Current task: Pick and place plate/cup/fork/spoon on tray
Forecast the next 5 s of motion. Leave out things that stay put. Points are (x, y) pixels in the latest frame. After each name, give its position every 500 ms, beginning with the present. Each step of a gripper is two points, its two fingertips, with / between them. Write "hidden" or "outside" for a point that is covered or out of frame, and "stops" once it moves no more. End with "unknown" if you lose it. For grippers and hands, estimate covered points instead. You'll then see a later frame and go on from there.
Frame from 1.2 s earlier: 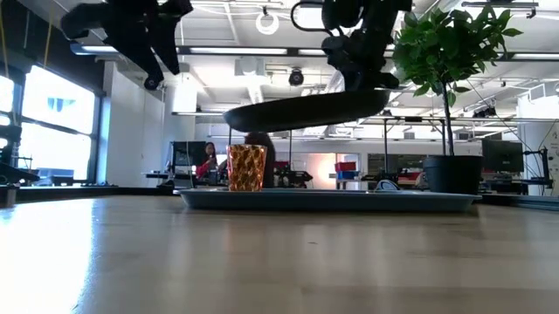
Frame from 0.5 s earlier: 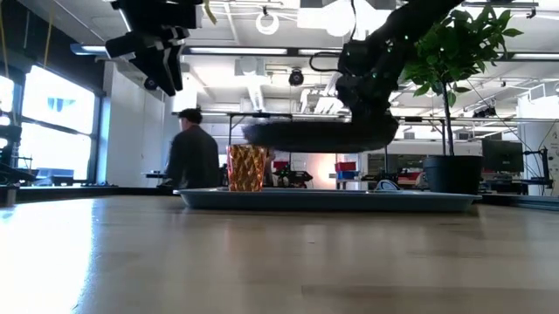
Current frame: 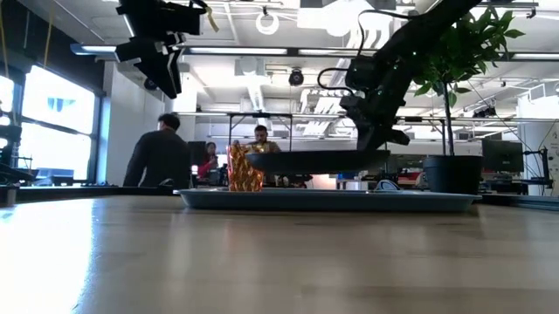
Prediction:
dark round plate: (317, 162) (308, 166) (301, 173) (300, 184) (300, 187) stops
robot's left gripper: (181, 93)/(177, 97) (181, 93)/(177, 97) (178, 95)/(175, 101) (173, 99)/(171, 105) (176, 100)/(174, 106) (178, 101)/(176, 106) (178, 100)/(176, 106) (182, 107)/(183, 108) (218, 65)/(221, 57) (186, 56)/(184, 44) (154, 69)/(147, 55)
robot's right gripper: (358, 160)/(358, 160) (356, 161)/(356, 161) (356, 163)/(356, 163) (359, 179)/(359, 179) (360, 191)/(360, 191) (359, 191)/(365, 192) (354, 183)/(363, 185) (334, 135)/(341, 140) (295, 40)/(297, 50) outside/(283, 12) outside

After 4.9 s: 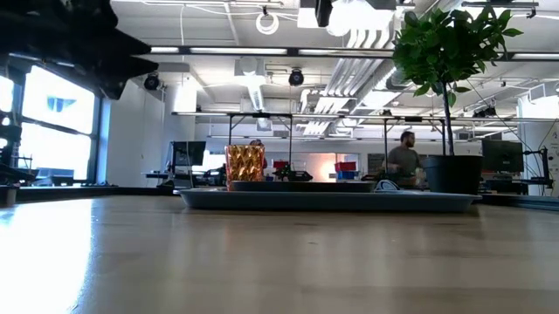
robot's left gripper: (160, 65)/(153, 50) (149, 86)/(141, 74) (148, 92)/(140, 81) stops
robot's right gripper: outside outside outside (419, 7)/(416, 17) (436, 52)/(431, 61) (431, 75)/(427, 83) (432, 82)/(428, 90) stops

